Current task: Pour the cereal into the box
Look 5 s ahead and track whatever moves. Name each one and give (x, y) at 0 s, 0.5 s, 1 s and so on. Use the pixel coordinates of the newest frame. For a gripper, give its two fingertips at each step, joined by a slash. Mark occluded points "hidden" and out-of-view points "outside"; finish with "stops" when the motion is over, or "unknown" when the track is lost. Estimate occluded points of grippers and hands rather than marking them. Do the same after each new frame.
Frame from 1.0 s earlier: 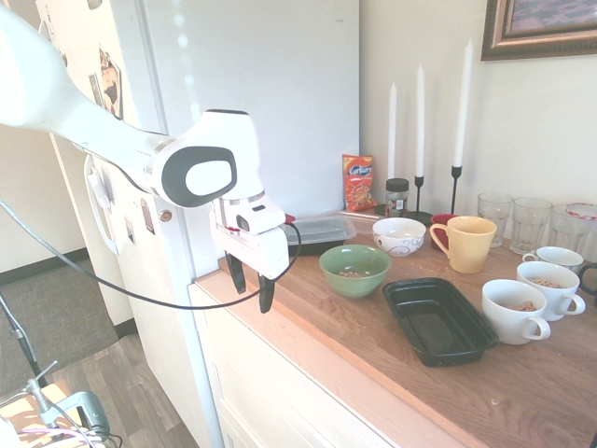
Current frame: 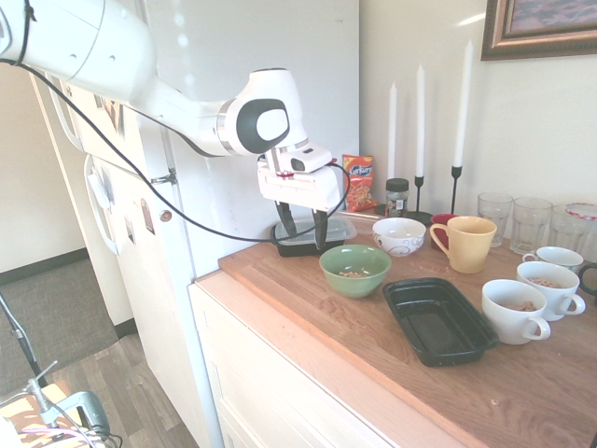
green bowl: (355, 271) (355, 271) (355, 271) (356, 271) (358, 268) (360, 255) (362, 243) (371, 240) (392, 265) (405, 265) (406, 265)
ring-shaped cereal: (354, 277) (354, 277) (354, 277) (354, 277) (355, 274) (356, 264) (356, 254) (363, 252) (385, 277) (405, 280) (413, 294)
gripper: (324, 245)/(298, 237) (348, 257)/(323, 250) (357, 274)/(333, 265) (355, 275)/(340, 269) (350, 270)/(343, 268) (348, 256)/(345, 255) (344, 234)/(341, 233) (351, 226)/(349, 224) (376, 247)/(374, 245) (388, 239)/(386, 236) (391, 237)/(389, 234)

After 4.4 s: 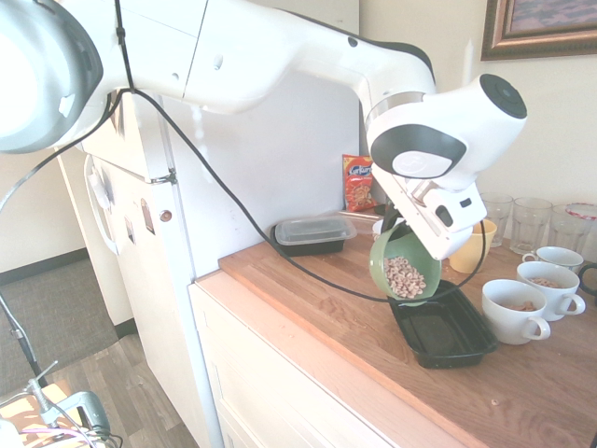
green bowl: (405, 265) (405, 265) (406, 264) (407, 264) (407, 263) (408, 261) (403, 256) (386, 246) (376, 248) (355, 257) (347, 265)
ring-shaped cereal: (404, 277) (412, 292) (419, 306) (427, 320) (431, 324) stops
gripper: (388, 239)/(386, 236) (392, 239)/(390, 235) (393, 236)/(392, 233) (396, 233)/(395, 230) (397, 231)/(395, 228) (395, 229)/(394, 226) (395, 242)/(393, 239) (371, 235)/(368, 233) (359, 244)/(357, 244) (338, 256)/(336, 256) (333, 266)/(331, 267)

